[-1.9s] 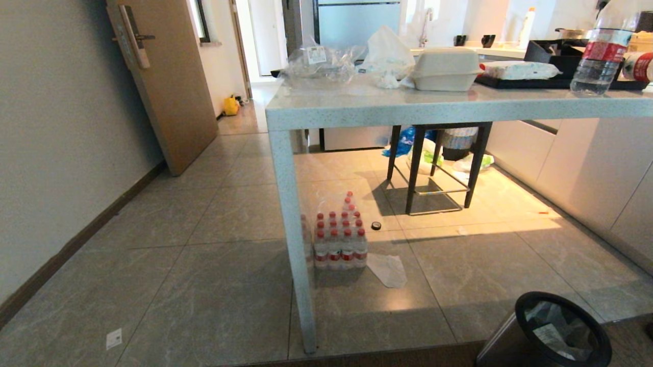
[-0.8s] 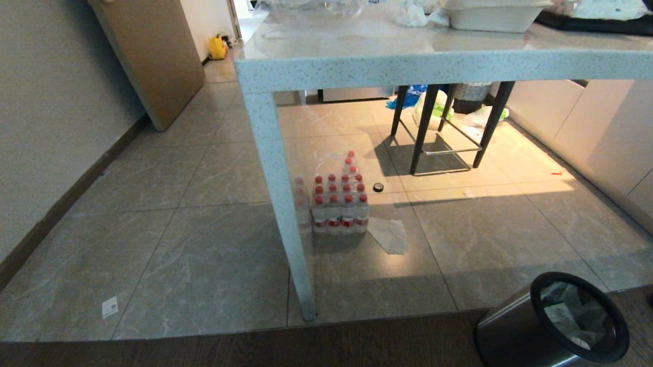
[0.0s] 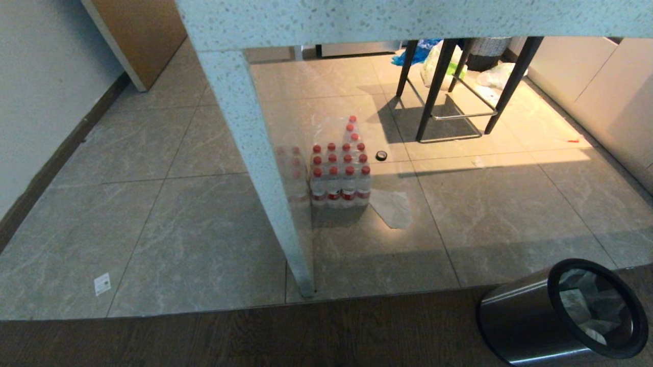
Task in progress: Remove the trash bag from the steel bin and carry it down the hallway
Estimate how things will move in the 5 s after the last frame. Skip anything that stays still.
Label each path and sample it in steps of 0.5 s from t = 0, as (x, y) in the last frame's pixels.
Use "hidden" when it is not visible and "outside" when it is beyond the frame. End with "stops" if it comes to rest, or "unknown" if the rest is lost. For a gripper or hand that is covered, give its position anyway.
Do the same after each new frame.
steel bin outer shell with black rim: (563, 315) (569, 309) (573, 304) (573, 303) (573, 303) (573, 303) (573, 303) (573, 303) (574, 301) (576, 297) (590, 286)
white plastic trash bag with green print: (596, 311) (608, 308) (619, 306) (619, 306) (619, 306) (619, 306) (619, 306) (619, 306) (620, 305) (622, 303) hidden
robot's right gripper: outside outside outside outside outside outside (633, 288) (588, 272) (573, 268) (578, 265) (634, 258)

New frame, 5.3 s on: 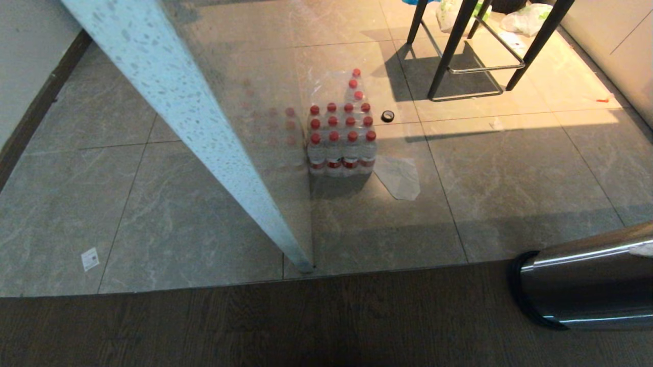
steel bin outer shell with black rim: (600, 278) (611, 262) (622, 246) (618, 231) (597, 230) (571, 248) (571, 254) (570, 248) (570, 246) (549, 240) (502, 206)
white plastic trash bag with green print: hidden hidden hidden hidden (631, 277) hidden (635, 280) (635, 279) hidden (646, 276) (645, 270)
steel inner bin with black base: (582, 288) (580, 281) (578, 273) (578, 270) (578, 270) hidden hidden hidden (594, 270) stops
robot's right gripper: outside outside outside outside outside outside outside outside outside (615, 228) (534, 182)

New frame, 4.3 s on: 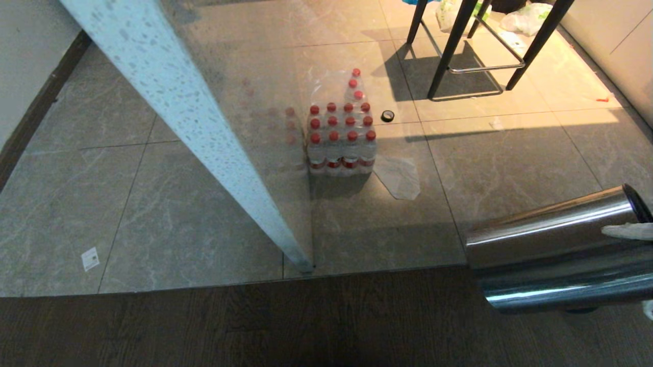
steel bin outer shell with black rim: (564, 252) (517, 218) (471, 184) (442, 165) (438, 162) (438, 171) (445, 175) (456, 174) (454, 182) (454, 189) (447, 192)
robot's right gripper: (635, 234) (563, 195) (487, 169) (452, 164) (458, 172) (459, 182) (476, 169) (484, 182) (483, 192) (486, 203) (483, 206)

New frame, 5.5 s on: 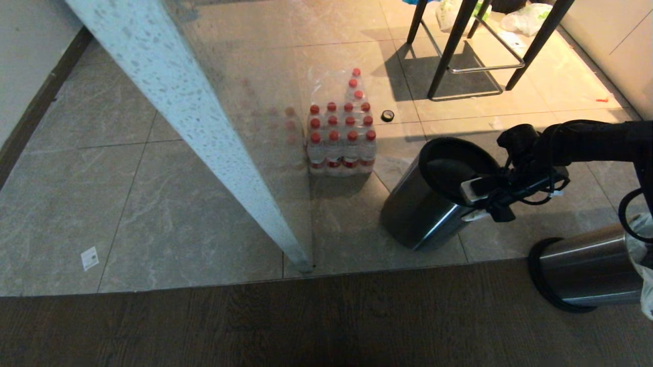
robot's right gripper: (471, 206) (468, 210) (468, 213) (484, 206) (483, 210) (538, 200) (651, 209) outside outside outside outside

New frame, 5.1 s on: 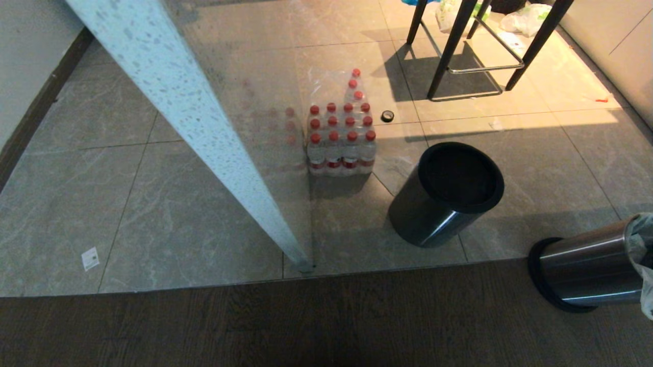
white plastic trash bag with green print: (643, 265) (643, 264) (643, 262) (643, 253) (641, 240) (636, 224) (630, 211) (620, 226) (600, 245) (539, 287) (516, 333)

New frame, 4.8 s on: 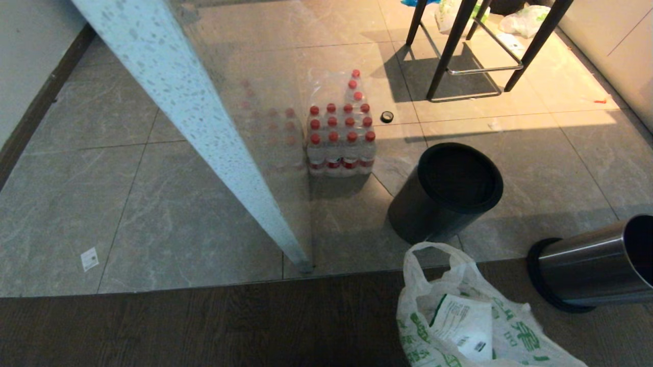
steel bin outer shell with black rim: (446, 194) (446, 194) (446, 194) (446, 194) (445, 196) (437, 210) (430, 225) (426, 241) (423, 253) (421, 256) (435, 255)
white plastic trash bag with green print: (472, 322) (582, 350) (545, 340) (558, 344) (551, 356) (532, 353) hidden (507, 358) hidden hidden hidden
steel inner bin with black base: (595, 268) (595, 268) (595, 268) (595, 268) (595, 269) (593, 276) (589, 286) (584, 298) (579, 308) (578, 310) (590, 308)

